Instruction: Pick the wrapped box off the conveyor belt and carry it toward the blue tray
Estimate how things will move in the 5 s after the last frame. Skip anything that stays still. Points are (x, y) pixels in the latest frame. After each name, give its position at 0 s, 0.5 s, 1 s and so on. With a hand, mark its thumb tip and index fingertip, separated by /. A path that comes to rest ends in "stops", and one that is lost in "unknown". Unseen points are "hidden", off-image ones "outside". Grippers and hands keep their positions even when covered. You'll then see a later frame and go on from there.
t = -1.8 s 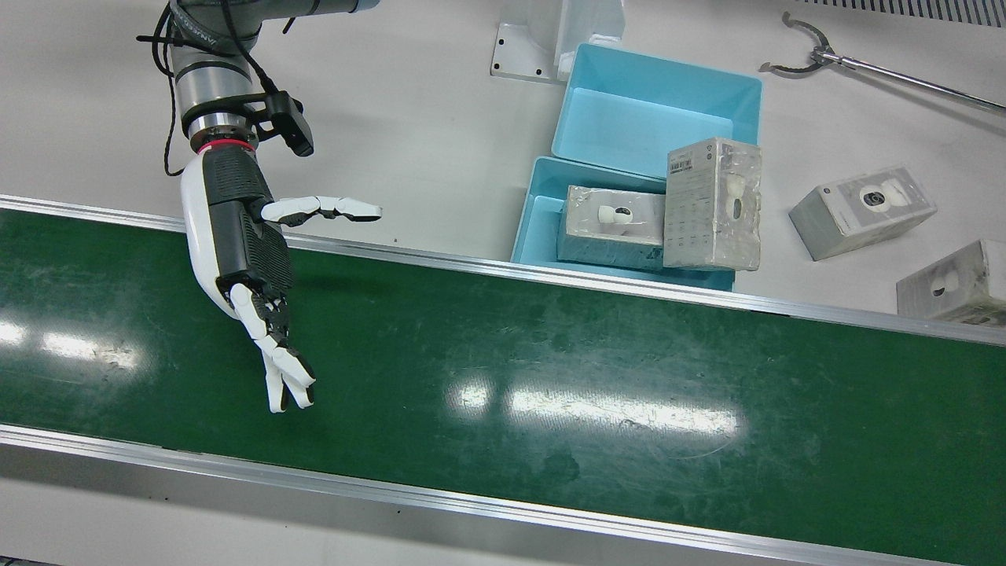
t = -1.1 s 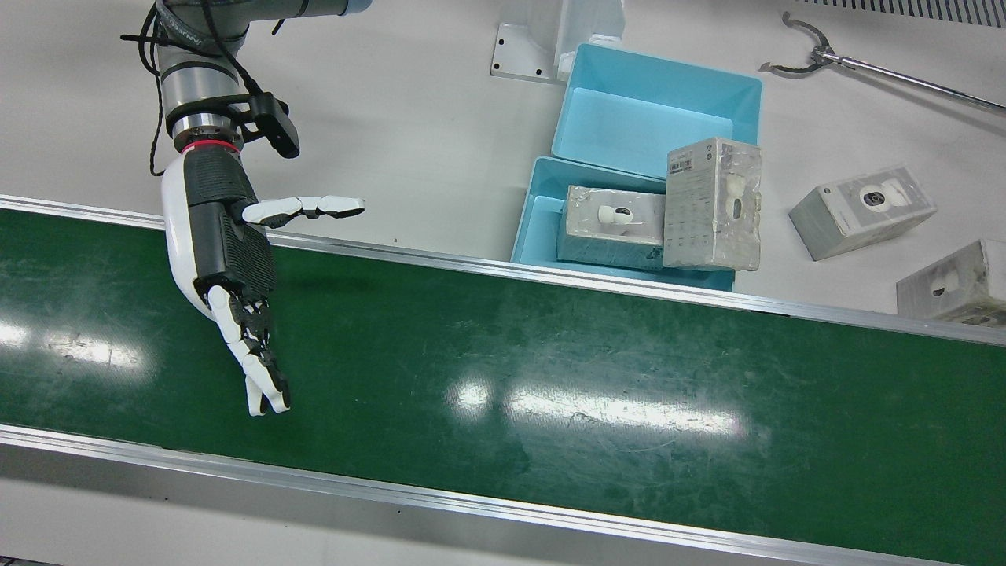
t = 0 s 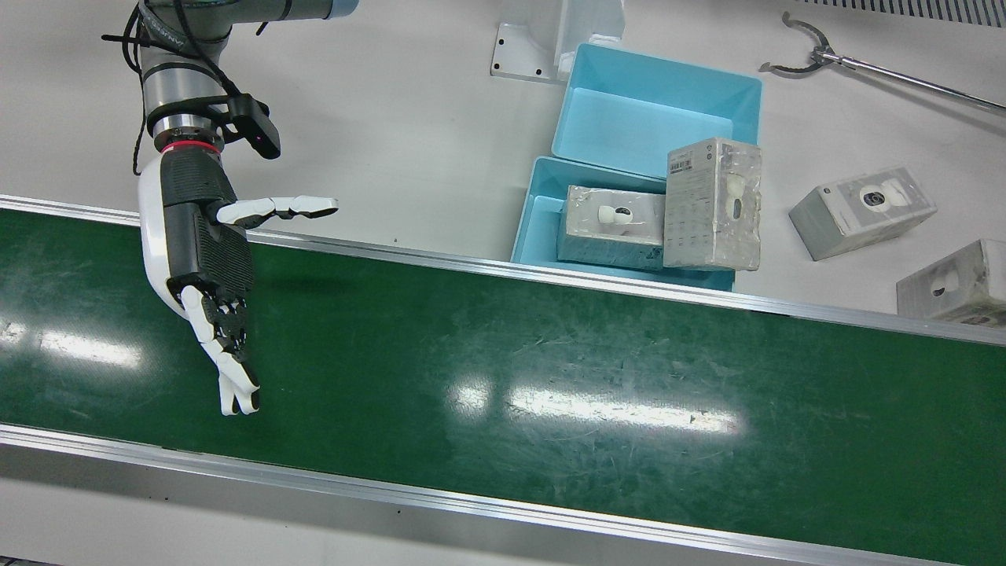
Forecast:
plastic-wrapped white box: (962, 289) (962, 289) hidden hidden hidden hidden (997, 417) (980, 409) (963, 401) (937, 395) (902, 389)
white five-fingered robot hand: (336, 206)/(256, 390) (343, 211)/(269, 387) (347, 215)/(276, 390) (349, 217)/(281, 393) stops

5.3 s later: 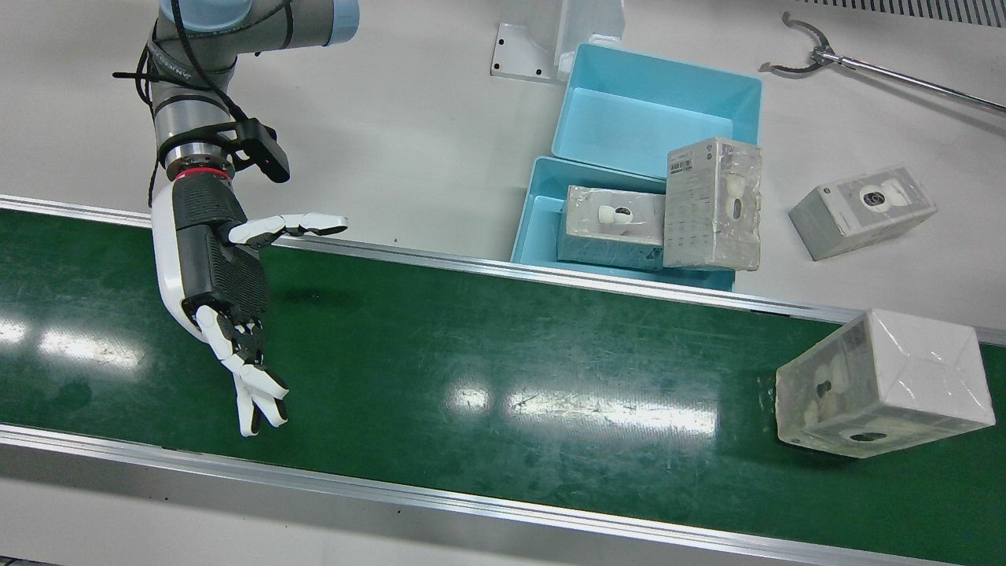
plastic-wrapped white box: (879, 385) (842, 380) (804, 374) (765, 368) (726, 362) (688, 357) (651, 352) (611, 347) (572, 342) (532, 336) (491, 330)
white five-fingered robot hand: (347, 223)/(286, 393) (347, 223)/(286, 393) (349, 223)/(290, 390) (353, 223)/(296, 386) (357, 225)/(301, 388) (362, 228)/(307, 391) (366, 231)/(313, 394) (366, 231)/(313, 394) (366, 231)/(314, 393) (365, 229)/(313, 395) (361, 224)/(310, 399)

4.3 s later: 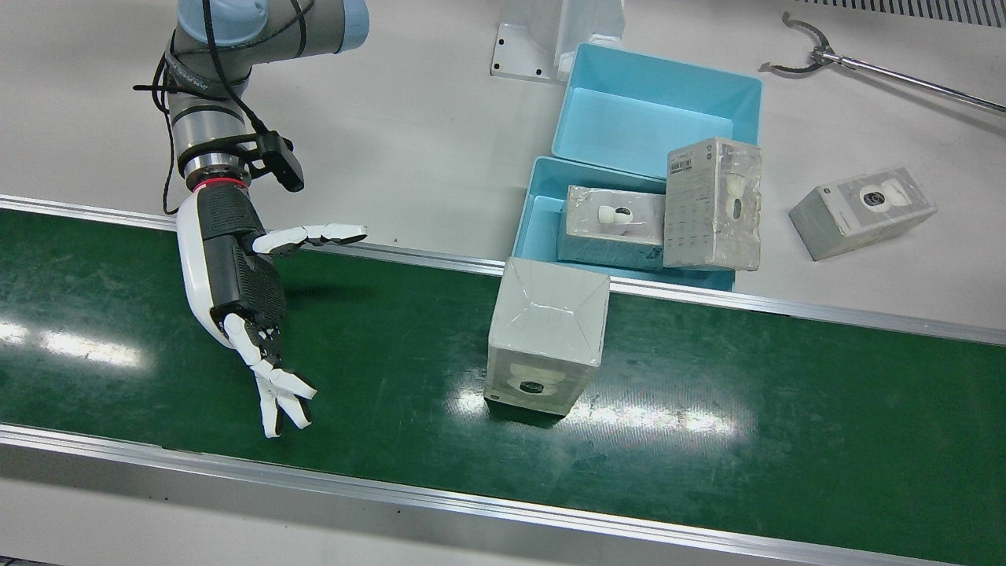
plastic-wrapped white box: (547, 338) (505, 332) (464, 327) (422, 321) (383, 314) (383, 303) (395, 290) (430, 267) (585, 188) (658, 167) (719, 151)
white five-fingered robot hand: (366, 231)/(314, 393) (363, 226)/(311, 398) (359, 221)/(308, 402) (355, 216)/(305, 407) (355, 232)/(311, 401) (366, 233)/(338, 376) (381, 228)/(371, 346) (415, 217)/(426, 307) (554, 164)/(595, 223) (624, 147)/(683, 206) (684, 132)/(756, 196)

